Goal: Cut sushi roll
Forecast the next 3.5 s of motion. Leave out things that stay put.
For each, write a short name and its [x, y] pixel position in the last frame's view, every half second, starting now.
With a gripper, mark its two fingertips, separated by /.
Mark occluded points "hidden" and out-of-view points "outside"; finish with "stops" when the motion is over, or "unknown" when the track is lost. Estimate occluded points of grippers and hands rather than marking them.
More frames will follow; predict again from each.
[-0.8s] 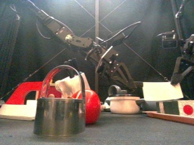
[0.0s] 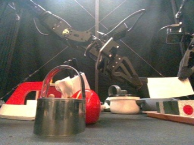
toy cleaver with white blade: [166, 87] [166, 88] [166, 89] [166, 90] [166, 93] [167, 96] [168, 99] [168, 102]
left gripper: [139, 88]/[142, 84] [139, 89]/[142, 85] [139, 90]/[142, 86] [139, 91]/[142, 87] [139, 93]/[142, 89] [140, 97]/[142, 94] [139, 99]/[142, 96] [140, 99]/[143, 95]
right gripper: [182, 80]/[179, 78] [182, 81]/[179, 80] [182, 82]/[179, 81] [182, 83]/[179, 82] [184, 88]/[181, 86] [185, 91]/[182, 89] [187, 93]/[184, 92] [189, 99]/[186, 97]

